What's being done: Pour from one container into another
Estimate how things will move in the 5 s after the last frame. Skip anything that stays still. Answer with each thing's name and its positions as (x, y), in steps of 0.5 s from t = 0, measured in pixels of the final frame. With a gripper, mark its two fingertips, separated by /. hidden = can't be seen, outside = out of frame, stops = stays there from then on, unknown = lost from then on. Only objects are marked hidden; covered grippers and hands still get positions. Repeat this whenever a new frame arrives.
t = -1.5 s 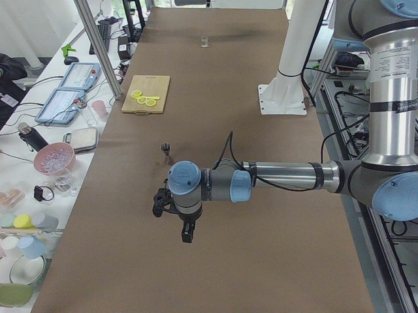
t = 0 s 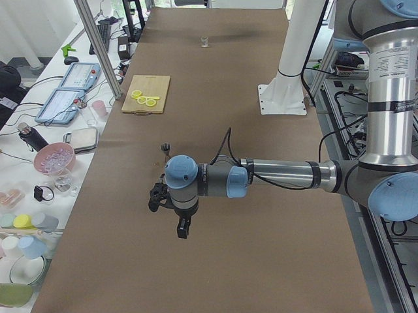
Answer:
robot's left gripper: (186, 233)/(192, 209) (180, 223)/(184, 199) (174, 213)/(178, 190) (164, 203)/(168, 181) (157, 183)/(159, 164) (155, 167)/(155, 149) (159, 156)/(157, 140) (165, 148)/(161, 133) (163, 144)/(161, 130) (164, 146)/(160, 132) (165, 149)/(162, 135)
robot's right gripper: (207, 7)/(207, 1) (207, 8)/(207, 2) (206, 9)/(206, 3) (206, 10)/(205, 4) (205, 11)/(203, 5) (209, 13)/(206, 7) (216, 15)/(211, 10) (217, 18)/(211, 13) (218, 19)/(210, 15) (217, 22)/(210, 17) (216, 25)/(209, 20)

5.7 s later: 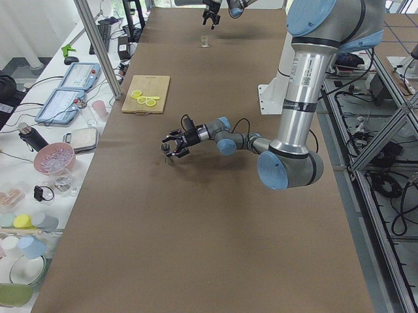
steel jigger: (167, 153) (167, 153) (167, 153) (167, 153) (167, 153) (167, 153) (167, 150) (167, 148) (170, 133) (177, 118) (185, 102)
robot's left gripper: (167, 155)/(163, 142) (167, 158)/(163, 145) (168, 161)/(163, 148) (167, 160)/(163, 148) (165, 159)/(162, 150) (165, 159)/(162, 152) (164, 158)/(163, 155) (164, 154)/(163, 151) (166, 139)/(165, 136) (172, 122)/(172, 120) (181, 106)/(182, 104)
robot's right gripper: (213, 30)/(205, 26) (211, 34)/(203, 30) (211, 36)/(204, 32) (210, 38)/(203, 34) (210, 39)/(202, 35) (210, 41)/(202, 37) (209, 42)/(202, 38) stops

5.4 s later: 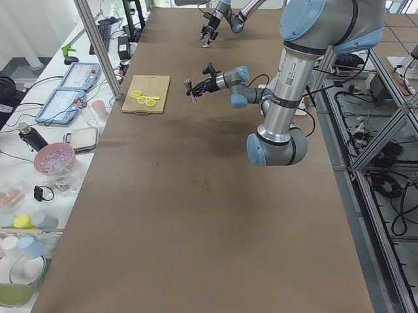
steel jigger: (191, 91) (196, 81) (201, 72) (196, 69) (191, 68) hidden hidden hidden hidden hidden hidden
small clear glass cup: (204, 42) (204, 42) (204, 42) (204, 42) (204, 42) (200, 42) (193, 41) (196, 42) (199, 44) (203, 45) (205, 47)
robot's left gripper: (188, 94)/(189, 92) (197, 82)/(199, 81) (199, 74)/(202, 73) (194, 71)/(197, 70) (188, 70)/(191, 70) (188, 70)/(191, 70) (194, 69)/(197, 69) (200, 72)/(203, 72) stops
robot's right gripper: (208, 45)/(202, 41) (208, 45)/(202, 42) (208, 46)/(202, 42) (207, 46)/(202, 44) (206, 47)/(202, 44) (202, 46)/(197, 44) (196, 45)/(191, 43) (197, 42)/(191, 40) (201, 41)/(195, 39) (206, 49)/(200, 47) (209, 54)/(203, 52)

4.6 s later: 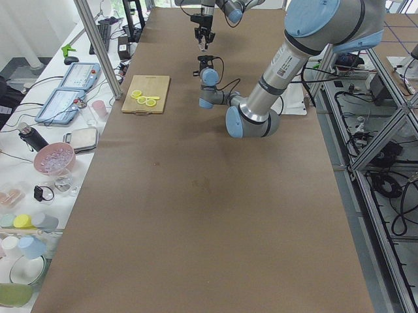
robot's right gripper: (206, 50)/(200, 48) (209, 54)/(203, 52) (210, 54)/(204, 53) stops

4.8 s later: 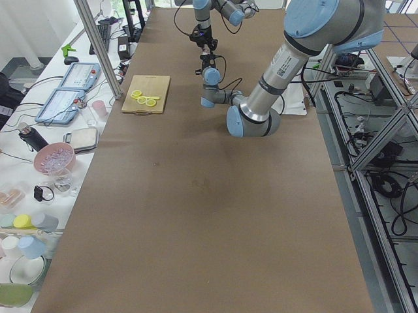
small clear glass cup: (206, 50) (206, 50) (206, 50) (206, 50) (206, 50) (206, 49) (207, 47) (206, 42) (205, 36) (204, 31) (202, 29)
robot's right gripper: (212, 56)/(206, 54) (213, 55)/(206, 54) (214, 55)/(207, 54) (214, 55)/(207, 54) (214, 55)/(207, 53) (212, 55)/(205, 54) (212, 52)/(205, 51) (210, 44)/(204, 42) (207, 37)/(201, 35) (206, 37)/(201, 34) (204, 34)/(200, 31)

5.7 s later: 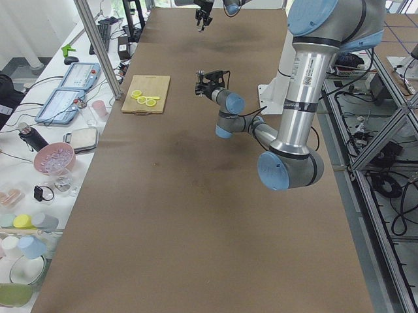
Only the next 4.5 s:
steel jigger: (201, 83) (191, 90) (181, 98) (174, 106) (170, 116) (166, 126) (163, 137) (162, 148) (161, 156) (160, 164)
small clear glass cup: (201, 27) (202, 28) (203, 28) (204, 29) (204, 29) (203, 30) (203, 32) (203, 35) (203, 37) (203, 40)
robot's left gripper: (198, 84)/(201, 83) (186, 89)/(189, 87) (175, 97)/(178, 95) (170, 111)/(171, 108) (166, 120)/(167, 117) (162, 130)/(162, 127) (160, 142)/(159, 139) (158, 155)/(157, 152) (157, 166)/(156, 162) (157, 170)/(156, 167)
robot's right gripper: (203, 31)/(198, 28) (204, 32)/(200, 29) (206, 33)/(201, 30) (207, 34)/(203, 31) (207, 33)/(202, 30) (206, 34)/(202, 31) (206, 37)/(201, 34) (205, 40)/(201, 37) (206, 41)/(201, 39) (206, 43)/(201, 41)

